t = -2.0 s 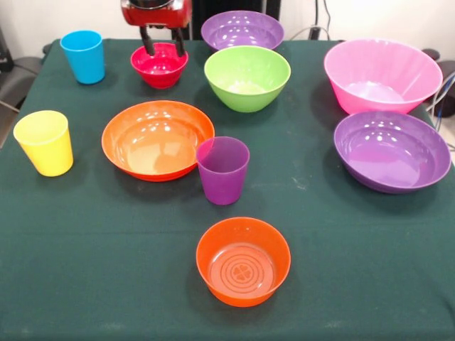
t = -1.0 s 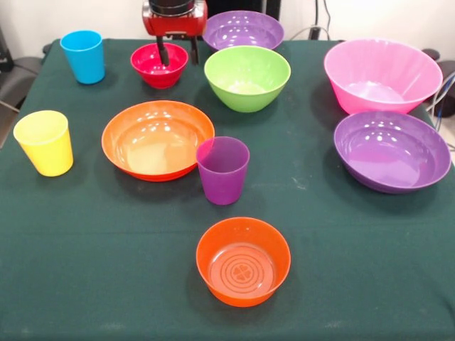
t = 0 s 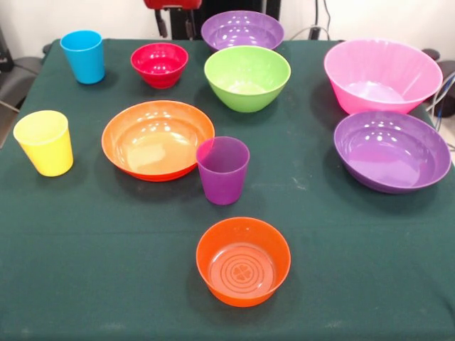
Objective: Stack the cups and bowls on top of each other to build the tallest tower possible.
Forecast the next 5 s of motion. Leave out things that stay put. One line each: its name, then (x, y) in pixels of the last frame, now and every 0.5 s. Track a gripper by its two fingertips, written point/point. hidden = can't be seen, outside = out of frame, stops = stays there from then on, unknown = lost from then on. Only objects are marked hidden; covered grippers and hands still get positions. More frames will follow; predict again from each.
shallow purple bowl: (242, 33) (243, 33) (247, 32) (255, 31) stops
robot gripper: (164, 37)/(191, 38) (168, 43)/(195, 43) (181, 46)/(206, 45) (189, 50)/(214, 48) (189, 49)/(215, 47) (179, 49)/(204, 48) (174, 48)/(200, 48) (175, 50)/(200, 50) (173, 49)/(199, 50) (171, 47)/(198, 47) (171, 44)/(197, 44)

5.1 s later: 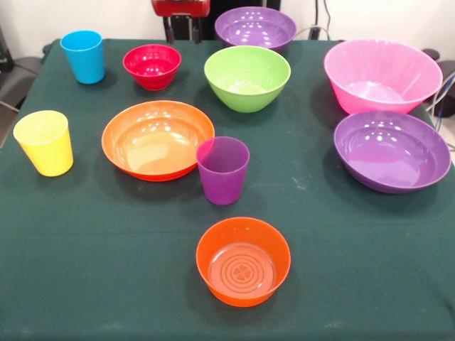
robot gripper: (171, 43)/(197, 43) (171, 41)/(197, 42) (167, 47)/(195, 47) (162, 59)/(191, 60) (161, 67)/(190, 69) (166, 69)/(194, 70) (168, 70)/(196, 70) (169, 69)/(197, 70) (171, 69)/(197, 70) (177, 70)/(190, 71) (178, 69)/(188, 71)

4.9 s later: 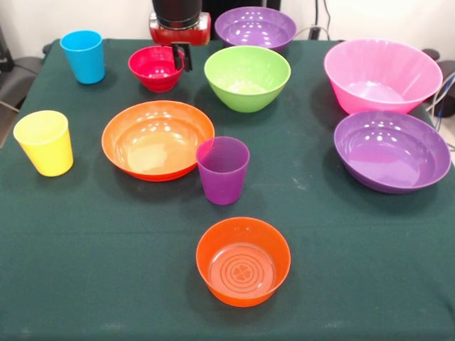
small red bowl: (157, 68) (156, 68) (151, 69) (149, 65) (147, 61) (147, 65) (139, 79) (133, 79) (134, 76) (134, 60) (125, 56)
robot gripper: (178, 70)/(188, 71) (177, 69)/(187, 71) (172, 65)/(182, 67) (169, 58)/(179, 59) (167, 52)/(176, 53) (167, 55)/(177, 56) (160, 69)/(170, 71) (154, 72)/(165, 75) (155, 71)/(166, 72) (156, 51)/(166, 53) (148, 47)/(159, 49)

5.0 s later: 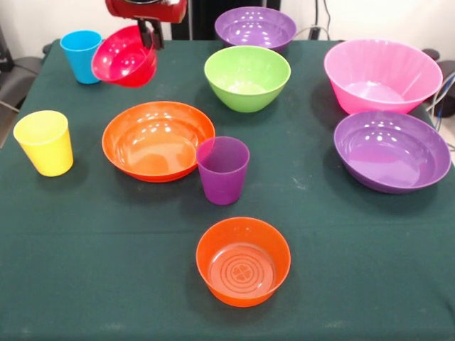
small red bowl: (125, 56) (119, 85) (121, 128) (124, 163) (121, 190) (119, 198) (112, 200) (104, 200) (102, 228) (98, 239) (97, 251)
shallow orange bowl: (159, 141) (159, 141) (159, 141) (145, 142) (135, 156) (127, 155) (129, 151) (135, 141) stops
robot gripper: (148, 47)/(159, 49) (142, 76)/(154, 77) (145, 121)/(157, 122) (149, 166)/(161, 168) (151, 200)/(163, 202) (146, 206)/(158, 208) (137, 207)/(150, 210) (130, 210)/(143, 212) (130, 218)/(144, 220) (127, 239)/(141, 240) (129, 261)/(143, 263)

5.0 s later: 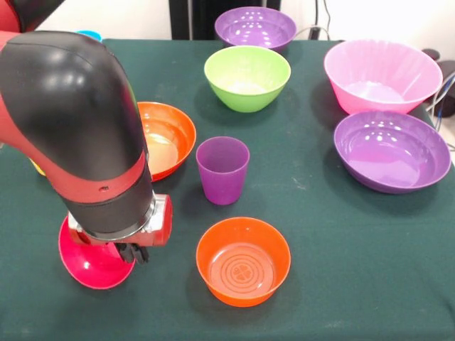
small red bowl: (97, 251) (96, 258) (97, 265) (107, 269) (81, 272) (37, 293) (8, 294) (30, 266) (48, 249) (54, 251) (75, 251)
robot gripper: (129, 261)/(143, 263) (127, 274)/(141, 276) (128, 277)/(142, 278) (129, 264)/(144, 264) (105, 262)/(121, 262) (65, 285)/(85, 283) (49, 285)/(73, 284) (81, 246)/(103, 244) (96, 231)/(117, 228) (100, 234)/(117, 232) (122, 237)/(138, 235)

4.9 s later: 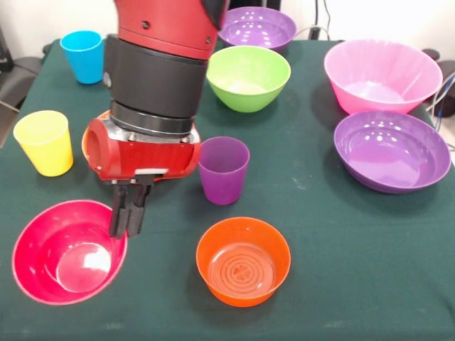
small red bowl: (70, 252) (99, 246) (102, 242) (104, 262) (115, 274) (122, 278) (126, 282) (124, 286) (126, 291) (116, 284) (117, 273)
robot gripper: (117, 237)/(133, 235) (144, 235)/(159, 235) (147, 233)/(162, 233) (145, 257)/(159, 256) (149, 277)/(162, 278) (154, 285)/(167, 286) (160, 286)/(174, 287) (164, 286)/(178, 288) (165, 287)/(179, 288) (156, 280)/(171, 282) (157, 270)/(171, 272)

